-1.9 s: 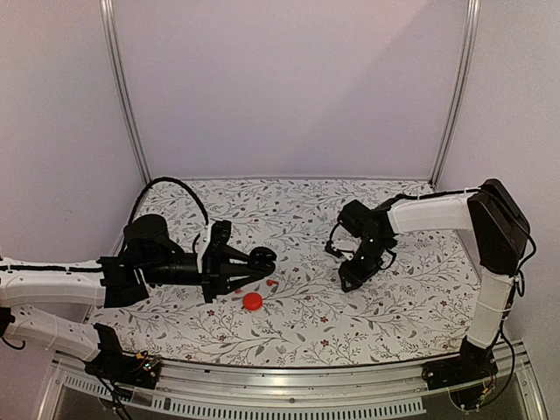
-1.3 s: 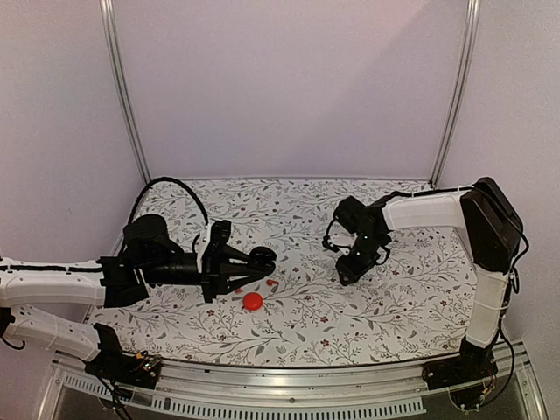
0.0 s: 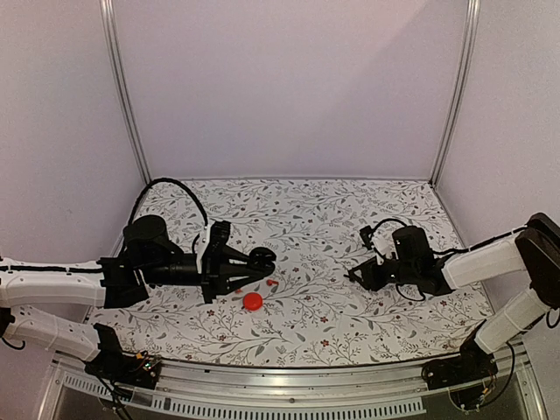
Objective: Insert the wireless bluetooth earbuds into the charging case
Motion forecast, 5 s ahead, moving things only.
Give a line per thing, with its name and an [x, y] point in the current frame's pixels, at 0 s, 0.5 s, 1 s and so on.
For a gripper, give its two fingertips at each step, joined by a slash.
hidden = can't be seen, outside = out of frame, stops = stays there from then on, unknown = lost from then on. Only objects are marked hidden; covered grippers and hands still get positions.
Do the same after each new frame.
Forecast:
black charging case: [262, 259] [262, 258] [262, 258] [262, 258] [262, 258] [261, 258] [260, 257] [259, 258] [254, 265] [249, 274] [251, 281]
black earbud: [349, 276] [347, 276] [336, 280] [303, 290] [300, 293] [299, 293] [298, 294] [298, 295] [297, 283] [295, 271] [286, 280]
robot's left gripper: [262, 265]/[262, 273] [262, 264]/[263, 273] [262, 264]/[263, 272] [262, 264]/[263, 272] [262, 264]/[263, 272] [262, 264]/[262, 273] [261, 264]/[262, 272] [260, 265]/[261, 273] [259, 266]/[260, 274] [249, 279]/[250, 287] [250, 283]/[251, 292]
robot's right gripper: [350, 272]/[361, 266] [348, 278]/[358, 273] [337, 282]/[341, 279] [305, 292]/[309, 288] [305, 300]/[313, 291] [304, 302]/[310, 292] [301, 299]/[306, 291] [301, 297]/[304, 291] [303, 298]/[305, 295] [299, 263]/[300, 260] [296, 271]/[297, 267]

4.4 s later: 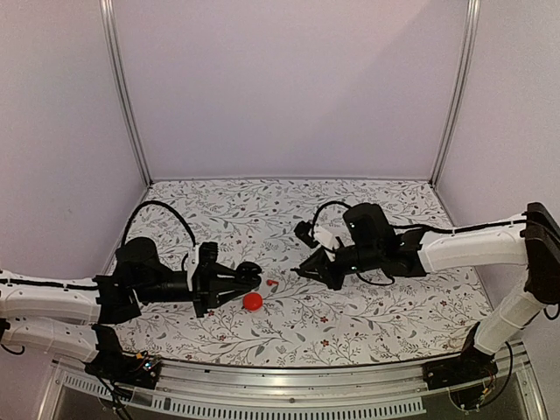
black charging case: [248, 273] [251, 280] [253, 287] [255, 293] [253, 300] [256, 308] [260, 310] hidden hidden hidden hidden
black earbud: [296, 270] [287, 279] [279, 288] [272, 295] hidden hidden hidden hidden hidden hidden hidden
robot's left gripper: [249, 280]/[250, 288] [250, 282]/[251, 291] [252, 289]/[253, 298] [257, 298]/[256, 307] [261, 306]/[260, 315] [265, 310]/[264, 319] [268, 314]/[266, 323] [269, 319]/[267, 327] [272, 319]/[270, 328] [275, 325]/[273, 334] [277, 331]/[275, 340]
robot's right gripper: [299, 272]/[301, 269] [294, 270]/[295, 266] [290, 277]/[290, 272] [280, 296]/[280, 291] [279, 302]/[279, 296] [279, 306]/[278, 301] [276, 312]/[275, 307] [275, 316]/[274, 311] [275, 320]/[274, 315] [279, 328]/[277, 323] [281, 334]/[279, 329]

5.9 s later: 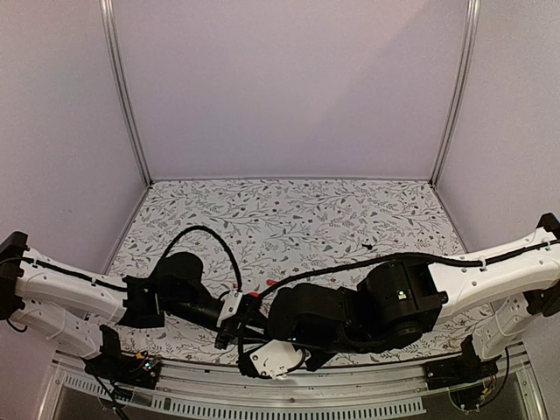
black charging case: hidden hidden [266, 304] [268, 289] [269, 276] stops
robot's left gripper: [280, 333]/[277, 342] [280, 326]/[278, 335] [275, 315]/[273, 325] [269, 289]/[269, 298] [269, 278]/[270, 286] [270, 279]/[271, 288] stops
robot's right gripper: [282, 337]/[277, 328] [278, 334]/[269, 315] [278, 317]/[271, 289] [290, 298]/[296, 264] [274, 308]/[282, 277] [270, 307]/[278, 277] [263, 307]/[271, 277] [266, 304]/[272, 272] [266, 303]/[272, 273] [264, 310]/[268, 281] [275, 302]/[280, 273]

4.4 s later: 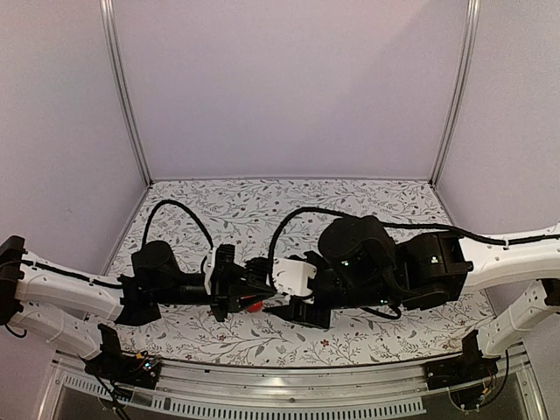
black charging case: [271, 280] [271, 278] [268, 275] [266, 273] [263, 273] [261, 274] stops
black earbud: hidden hidden [367, 247] [367, 247] [367, 246] [367, 246] [366, 245] [356, 252] [338, 266] [320, 279] [315, 283]
robot's left gripper: [273, 283]/[274, 292] [273, 282]/[273, 291] [268, 278]/[269, 286] [266, 276]/[267, 284] [264, 277]/[265, 285] stops
robot's right gripper: [264, 310]/[268, 280] [270, 310]/[275, 281] [348, 191]/[364, 180] [373, 238]/[387, 237] [368, 247]/[380, 246] [368, 247]/[378, 246] [367, 245]/[375, 244] [365, 244]/[373, 243] [359, 248]/[363, 247] [321, 273]/[323, 271] [317, 280]/[325, 271]

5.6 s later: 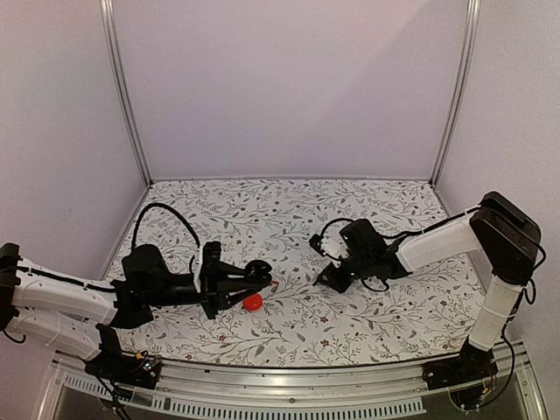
black charging case: [258, 272] [258, 272] [258, 272] [258, 272] [257, 275] [251, 283] [247, 289] [252, 293] [260, 294] [268, 292] [267, 292]
black earbud: [316, 283] [315, 281] [314, 280] [315, 277] [318, 266] [304, 247] hidden [282, 298] [279, 293] [279, 290] hidden
robot's left gripper: [259, 276]/[260, 284] [259, 276]/[260, 284] [259, 276]/[260, 284] [259, 276]/[260, 284] [258, 278]/[259, 286] [252, 287]/[252, 296] [249, 293]/[248, 302] [255, 296]/[254, 306] [263, 299]/[260, 309] [269, 297]/[267, 306] [268, 296]/[266, 304]
robot's right gripper: [319, 279]/[325, 273] [318, 282]/[323, 276] [316, 280]/[321, 275] [318, 279]/[320, 276] [322, 266]/[324, 263] [310, 246]/[312, 242] [295, 281]/[296, 274] [285, 297]/[285, 290] [284, 291]/[283, 285] stops

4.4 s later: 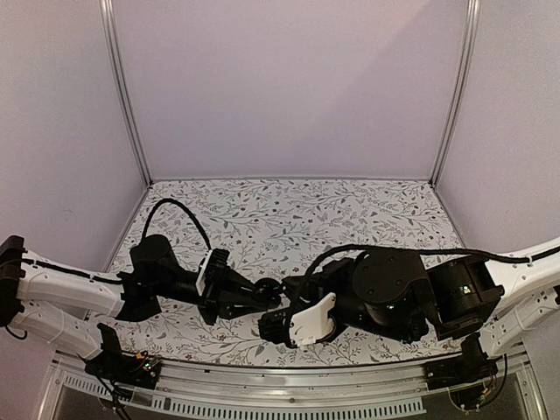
black charging case: [268, 292] [267, 292] [269, 289] [270, 284] [270, 282] [270, 278] [269, 273] [268, 268] [266, 264] [264, 249] [264, 244]
robot's left gripper: [269, 297]/[267, 306] [268, 296]/[266, 304] [270, 293]/[268, 301] [272, 289]/[269, 297] [274, 286]/[271, 294] [273, 284]/[271, 292] [271, 278]/[269, 286] [270, 275]/[268, 282] [268, 269]/[267, 276] [266, 253]/[266, 261] [266, 248]/[267, 255]
robot's right gripper: [284, 287]/[284, 282] [282, 290]/[281, 285] [278, 290]/[277, 285] [276, 286]/[276, 281] [277, 286]/[276, 281] [274, 286]/[272, 273] [276, 287]/[273, 268] [278, 294]/[276, 268] [288, 268]/[295, 234] [300, 217]/[312, 197] [279, 237]/[289, 224]

